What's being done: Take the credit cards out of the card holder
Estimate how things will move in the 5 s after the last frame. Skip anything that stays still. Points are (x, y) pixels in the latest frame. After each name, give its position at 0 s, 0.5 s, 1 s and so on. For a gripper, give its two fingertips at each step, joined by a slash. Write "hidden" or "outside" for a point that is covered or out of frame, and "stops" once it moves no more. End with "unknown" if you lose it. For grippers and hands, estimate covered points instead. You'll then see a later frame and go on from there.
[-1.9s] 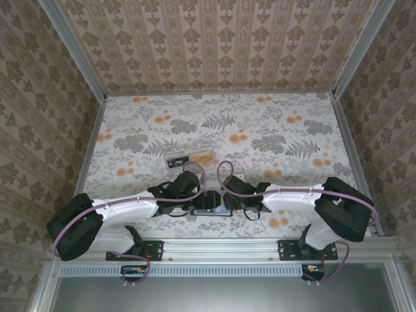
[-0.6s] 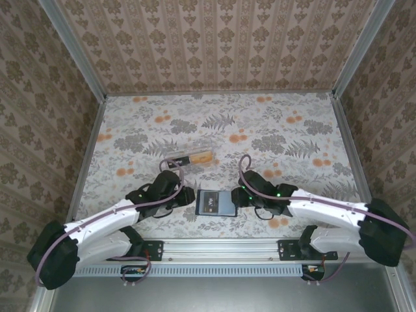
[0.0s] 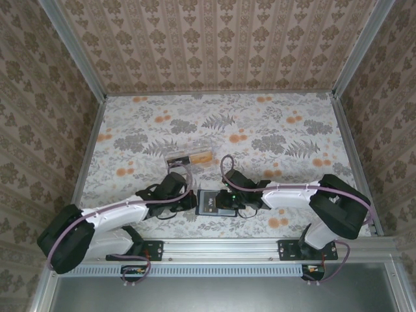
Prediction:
robot's left gripper: (195, 201)/(195, 201) (203, 203)/(203, 203) (203, 203)/(203, 203) (198, 203)/(198, 203) (201, 200)/(201, 200) (209, 200)/(209, 200) stops
robot's right gripper: (217, 204)/(221, 204) (215, 203)/(219, 203) (217, 201)/(217, 202) (223, 200)/(224, 200) (224, 200)/(225, 201) (224, 200)/(224, 200) (225, 200)/(225, 200) (228, 200)/(229, 200) (223, 197)/(227, 198) stops

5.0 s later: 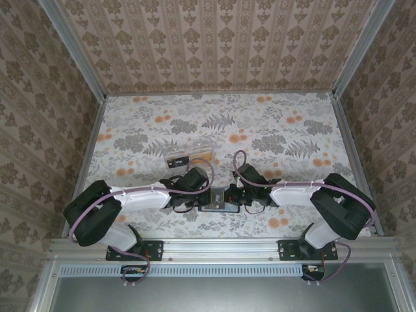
robot's left gripper: (207, 199)/(207, 199) (207, 199)/(207, 199) (201, 201)/(202, 200) (191, 200)/(195, 199) (195, 202)/(199, 202) (199, 201)/(200, 201) (197, 201)/(197, 201) (201, 198)/(201, 198) stops
robot's right gripper: (224, 199)/(225, 199) (228, 198)/(228, 198) (224, 198)/(226, 198) (217, 198)/(220, 198) (217, 202)/(219, 203) (216, 201)/(219, 201) (216, 199)/(219, 200) (216, 198)/(219, 199) (216, 198)/(218, 199) (219, 198)/(220, 198) (223, 198)/(224, 198)

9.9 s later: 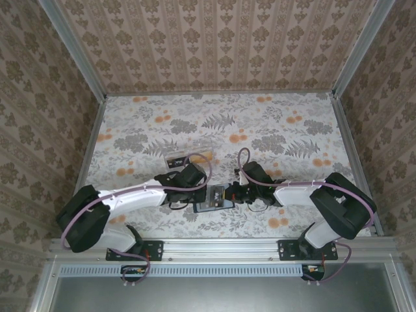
black VIP card: (217, 196) (217, 196) (225, 193) (232, 190) (227, 175) (209, 165) (192, 172) (188, 172) (187, 170) (187, 170) hidden
robot's left gripper: (202, 196)/(202, 196) (206, 197)/(206, 197) (207, 198)/(207, 198) (206, 198)/(206, 198) (181, 180)/(199, 179) (134, 184)/(156, 177) (119, 191)/(142, 184) (118, 194)/(141, 186) stops
robot's right gripper: (224, 197)/(224, 197) (222, 196)/(226, 197) (221, 196)/(221, 197) (233, 190)/(234, 191) (235, 177)/(236, 177) (202, 165)/(202, 164) (185, 164)/(185, 164) (181, 165)/(181, 164) (180, 163)/(180, 162) (182, 165)/(182, 164) (180, 164)/(179, 160)

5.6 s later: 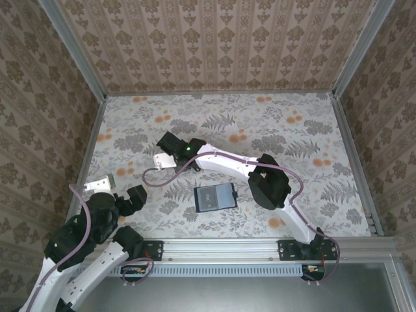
robot's left gripper: (117, 194)/(140, 187) (117, 194)/(141, 187) (118, 194)/(141, 187) (118, 194)/(141, 187) (118, 194)/(141, 187) (118, 194)/(141, 187) (137, 193)/(157, 189) (175, 195)/(189, 192) (190, 196)/(200, 194) (195, 198)/(204, 196) (198, 199)/(206, 198)
robot's right gripper: (180, 160)/(179, 155) (179, 161)/(178, 154) (178, 165)/(177, 154) (181, 169)/(180, 158) (177, 159)/(177, 150) (178, 159)/(178, 150) (188, 158)/(193, 148) (225, 186)/(233, 182) (229, 193)/(233, 192) stops

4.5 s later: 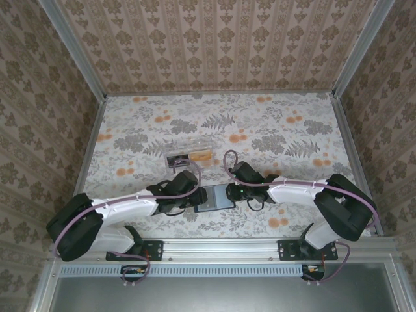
robot's left gripper: (195, 198)/(204, 196) (198, 199)/(206, 198) (200, 199)/(209, 197) (202, 199)/(215, 196) (202, 197)/(221, 194) (202, 197)/(221, 194) (200, 195)/(219, 193) (195, 191)/(198, 191) (202, 197)/(202, 197) (201, 200)/(201, 200) (202, 201)/(202, 201)
robot's right gripper: (228, 193)/(231, 193) (228, 193)/(231, 193) (228, 194)/(231, 193) (228, 194)/(231, 193) (228, 194)/(231, 193) (227, 194)/(232, 193) (238, 181)/(245, 180) (223, 187)/(228, 186) (217, 196)/(220, 196) stops

